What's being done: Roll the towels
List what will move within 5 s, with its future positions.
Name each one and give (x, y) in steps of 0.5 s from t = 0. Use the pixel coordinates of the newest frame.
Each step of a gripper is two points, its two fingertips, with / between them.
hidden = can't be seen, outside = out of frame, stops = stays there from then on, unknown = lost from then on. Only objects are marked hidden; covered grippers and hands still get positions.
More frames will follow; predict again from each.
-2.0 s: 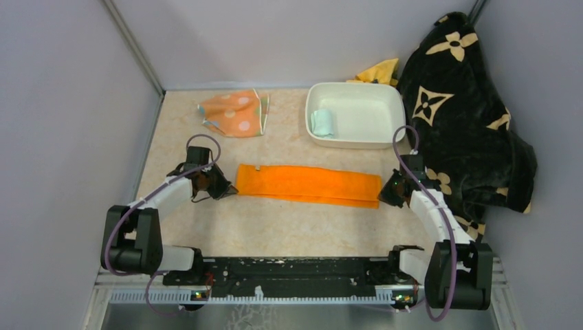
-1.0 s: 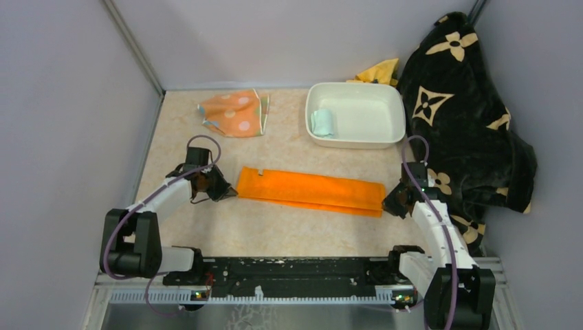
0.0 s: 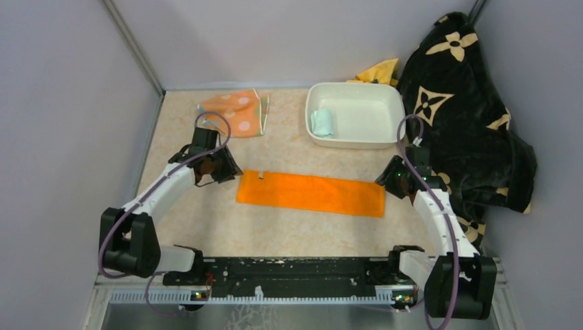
plain orange towel: (311, 193) (307, 190) (300, 195) (300, 195) (300, 195) (323, 192) (314, 191) (303, 192) (298, 195) stops
robot's left gripper: (235, 177)/(242, 173) (247, 172)/(248, 172) (232, 185)/(241, 180) (218, 184)/(231, 179) (215, 186)/(228, 182) (226, 192)/(238, 188) (248, 196)/(257, 190) (258, 198)/(261, 195) (262, 200)/(263, 199) stops
robot's right gripper: (378, 181)/(387, 188) (368, 182)/(375, 187) (368, 173)/(376, 177) (364, 186)/(374, 188) (363, 189)/(366, 189) (391, 184)/(391, 184) (352, 171)/(352, 171) (292, 183)/(292, 183) (276, 192)/(277, 192) (269, 192)/(271, 192) (264, 195)/(272, 195)

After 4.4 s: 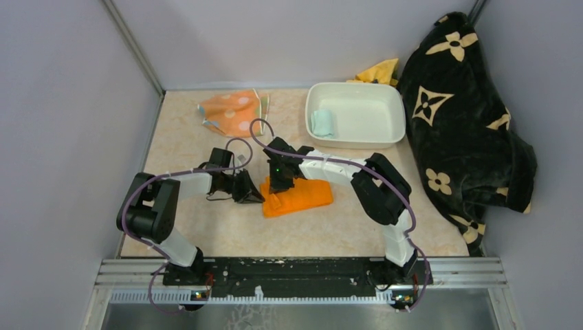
plain orange towel: (297, 196) (295, 196) (294, 195) (296, 195) (301, 194) (297, 191) (287, 187) (281, 184) (284, 184) (288, 184) (290, 185)
robot's left gripper: (263, 200)/(264, 200) (263, 201)/(264, 200) (245, 202)/(253, 198) (245, 199)/(255, 194) (256, 195)/(265, 191) (275, 188)/(279, 185) (271, 180)/(279, 176) (258, 159)/(270, 157) (249, 180)/(263, 177) (269, 162)/(281, 160) (258, 161)/(273, 160)
robot's right gripper: (271, 192)/(272, 192) (265, 195)/(270, 195) (286, 182)/(296, 182) (316, 193)/(323, 195) (329, 187)/(335, 190) (323, 163)/(328, 167) (327, 181)/(331, 183) (311, 202)/(317, 202) (289, 207)/(291, 206) (273, 217)/(276, 215) (287, 200)/(293, 195)

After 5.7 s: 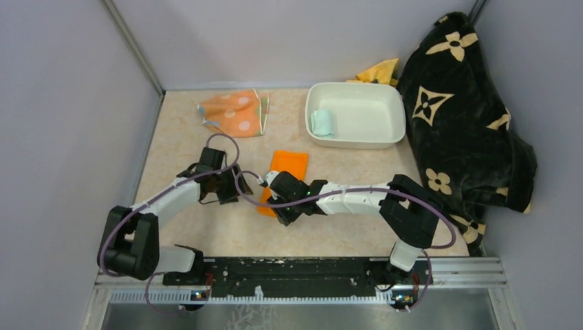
robot's left gripper: (239, 199)/(252, 192) (233, 204)/(246, 195) (238, 211)/(248, 201) (240, 210)/(250, 199) (248, 208)/(255, 200) (250, 198)/(251, 197) (239, 201)/(249, 193) (244, 210)/(254, 203) (252, 204)/(259, 199) (255, 200)/(261, 194) (256, 199)/(262, 194)
robot's right gripper: (280, 219)/(286, 214) (284, 219)/(290, 209) (284, 219)/(286, 214) (276, 214)/(276, 214) (271, 218)/(271, 217) (268, 218)/(268, 218) (273, 217)/(274, 217) (275, 215)/(275, 215) (275, 213)/(276, 213) (274, 204)/(279, 203) (266, 202)/(276, 194)

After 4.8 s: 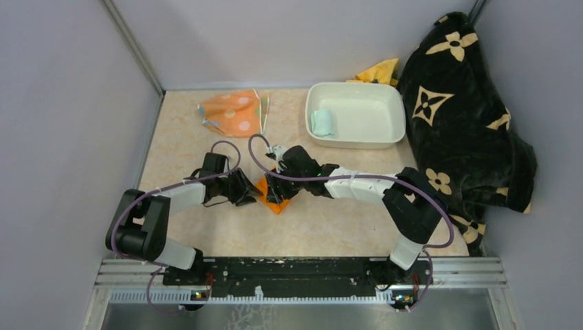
robot's left gripper: (256, 199)/(262, 194) (256, 199)/(262, 193) (255, 199)/(261, 193) (256, 199)/(260, 195) (256, 199)/(260, 194) (256, 199)/(260, 194) (256, 198)/(262, 191) (254, 196)/(260, 189) (236, 201)/(248, 192) (248, 208)/(257, 199) (254, 200)/(259, 195)
robot's right gripper: (267, 199)/(276, 193) (268, 211)/(274, 205) (271, 211)/(271, 211) (277, 207)/(280, 205) (265, 208)/(272, 200) (272, 211)/(277, 203) (273, 209)/(277, 201) (271, 208)/(271, 207) (269, 212)/(269, 212) (274, 211)/(274, 211) (276, 209)/(279, 209)

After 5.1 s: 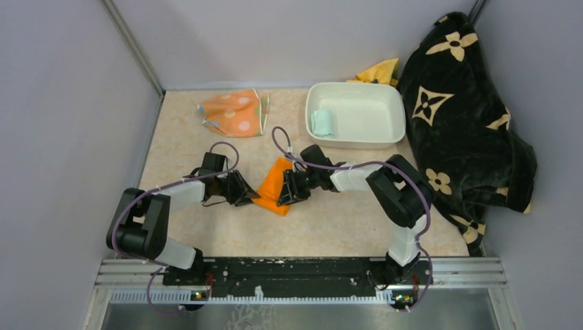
plain orange towel: (281, 187) (281, 185) (281, 185) (277, 188) (274, 193) (276, 191) (277, 189) (278, 188) (275, 190) (272, 194) (272, 198)
robot's left gripper: (255, 200)/(259, 196) (257, 199)/(260, 195) (257, 199)/(260, 195) (248, 197)/(258, 189) (241, 201)/(253, 192) (251, 204)/(259, 197) (254, 201)/(261, 195) (255, 201)/(262, 194) (254, 200)/(263, 192) (237, 195)/(249, 186) (246, 208)/(256, 199)
robot's right gripper: (277, 205)/(282, 204) (270, 215)/(278, 203) (276, 214)/(281, 206) (272, 212)/(272, 212) (270, 213)/(271, 213) (274, 209)/(276, 209) (269, 207)/(277, 197) (273, 216)/(279, 205) (274, 208)/(276, 204) (268, 214)/(268, 214) (270, 214)/(271, 214)

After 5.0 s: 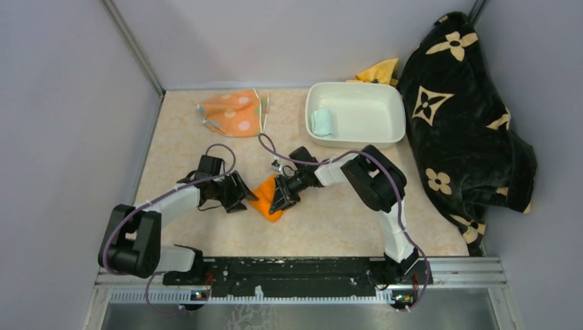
robot's right gripper: (270, 213)/(272, 214) (270, 206)/(280, 198) (270, 217)/(277, 206) (276, 208)/(279, 203) (268, 213)/(269, 213) (270, 213)/(271, 213) (273, 210)/(283, 203) (269, 215)/(277, 204) (276, 209)/(279, 204) (269, 212)/(270, 211) (269, 216)/(275, 211)

